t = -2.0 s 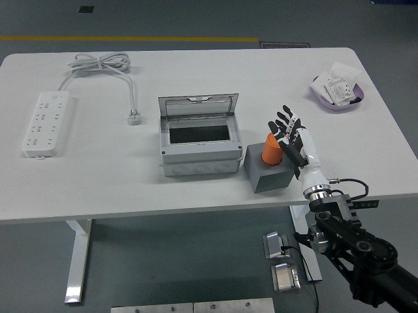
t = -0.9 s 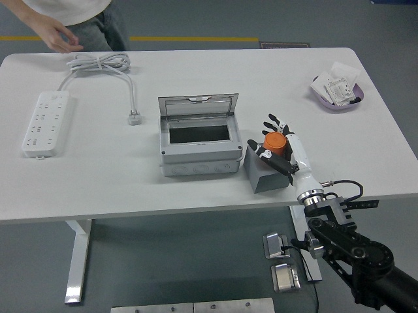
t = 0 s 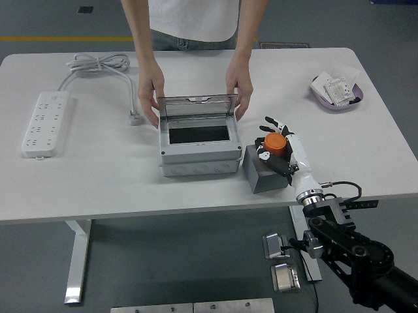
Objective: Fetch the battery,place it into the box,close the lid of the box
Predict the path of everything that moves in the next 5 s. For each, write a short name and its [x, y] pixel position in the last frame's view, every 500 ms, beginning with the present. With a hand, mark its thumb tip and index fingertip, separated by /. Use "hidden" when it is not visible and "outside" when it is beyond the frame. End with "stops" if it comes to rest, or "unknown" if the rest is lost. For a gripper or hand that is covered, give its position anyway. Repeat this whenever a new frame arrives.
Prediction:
orange cylindrical battery: [274, 149] [272, 149] [268, 151] [268, 141] [250, 127] [214, 122] [210, 118] [209, 123] [201, 129] [190, 133] [186, 135]
black and white robot hand: [258, 143]/[266, 118] [259, 145]/[257, 132] [255, 144]/[252, 134] [253, 134]/[250, 123] [229, 127]/[223, 117] [198, 132]/[191, 117] [193, 128]/[186, 114] [189, 129]/[184, 111] [181, 122]/[180, 94] [176, 104]/[184, 71] [178, 100]/[190, 71]
human hand on the left: [162, 104]/[160, 125] [161, 107]/[159, 127] [157, 108]/[158, 126] [158, 108]/[158, 125] [163, 102]/[159, 122] [166, 108]/[159, 122] [167, 108]/[159, 122] [166, 107]/[159, 122] [165, 106]/[158, 121] [162, 104]/[155, 121] [162, 77]/[159, 89]
human hand on the right: [230, 98]/[236, 118] [232, 99]/[236, 119] [230, 99]/[234, 118] [231, 100]/[234, 119] [226, 98]/[237, 113] [228, 94]/[240, 112] [228, 74]/[233, 88] [233, 39]/[232, 44] [237, 35]/[238, 41] [225, 45]/[226, 53] [202, 77]/[208, 83]

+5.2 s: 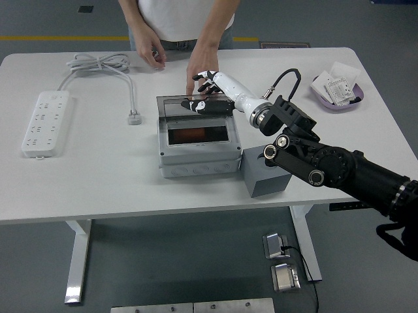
black and white robot hand: [182, 103]/[194, 78] [179, 125]/[187, 96] [173, 150]/[179, 121] [191, 130]/[196, 103] [254, 98]/[255, 74] [329, 77]/[324, 59] [360, 77]/[351, 65] [358, 79]/[352, 65] [357, 81]/[357, 66] [375, 69]/[390, 61] [415, 64]/[396, 61]
human hand on the left: [163, 59]/[163, 67] [157, 64]/[157, 70] [155, 61]/[155, 68] [101, 32]/[105, 38] outside outside outside outside outside outside outside
human hand on the right: [189, 95]/[200, 100] [189, 108]/[199, 109] [187, 111]/[200, 111] [174, 83]/[184, 87] outside outside outside outside outside outside outside

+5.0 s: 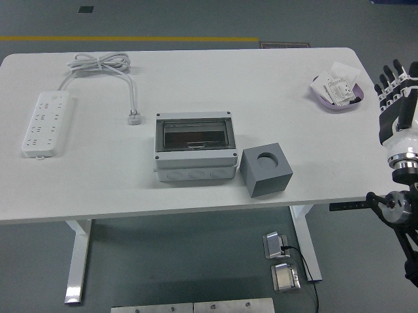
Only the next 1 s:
black and white robot hand: [415, 64]/[396, 61] [415, 60]/[405, 57] [417, 63]/[408, 60]

